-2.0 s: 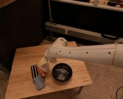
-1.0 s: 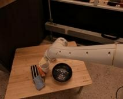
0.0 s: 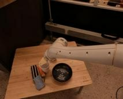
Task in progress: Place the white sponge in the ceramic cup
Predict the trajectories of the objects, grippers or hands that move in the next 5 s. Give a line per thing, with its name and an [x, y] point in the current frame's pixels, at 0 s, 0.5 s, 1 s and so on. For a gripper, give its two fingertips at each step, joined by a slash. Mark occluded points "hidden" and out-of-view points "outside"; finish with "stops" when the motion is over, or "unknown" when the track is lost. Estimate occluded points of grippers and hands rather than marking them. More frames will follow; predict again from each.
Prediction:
robot's right gripper: [40, 62]/[49, 52] [43, 67]/[52, 56] [47, 82]/[55, 68] [40, 84]/[47, 69] [38, 85]/[45, 70] [38, 86]/[45, 72] [36, 87]/[44, 73] [35, 89]/[42, 75] [34, 89]/[41, 76] [33, 90]/[41, 77] [37, 85]/[39, 82]

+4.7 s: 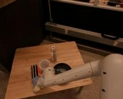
blue-gray sponge: [37, 83] [38, 82] [40, 80] [44, 75] [48, 71] [49, 67] [49, 66] [49, 65] [47, 62] stops
robot's right gripper: [35, 88]/[40, 79] [38, 84]/[39, 83] [41, 81]/[42, 80] [48, 77]/[49, 75] [51, 72]/[52, 71] [52, 69]/[53, 68] [53, 69]/[53, 68] [52, 66]/[52, 66] [49, 63]/[50, 62] [50, 64]/[51, 63] [51, 65]/[51, 64]

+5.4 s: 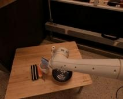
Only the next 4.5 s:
blue-gray sponge: [46, 62] [44, 62] [42, 61] [40, 61] [42, 61] [43, 62] stops
robot's right gripper: [49, 64]/[50, 63] [46, 62]/[46, 61] [42, 62]/[43, 61] [43, 63]/[43, 62] [44, 63]/[45, 63] [45, 64]/[46, 63] [42, 68]/[49, 59] [42, 69]/[50, 58] stops

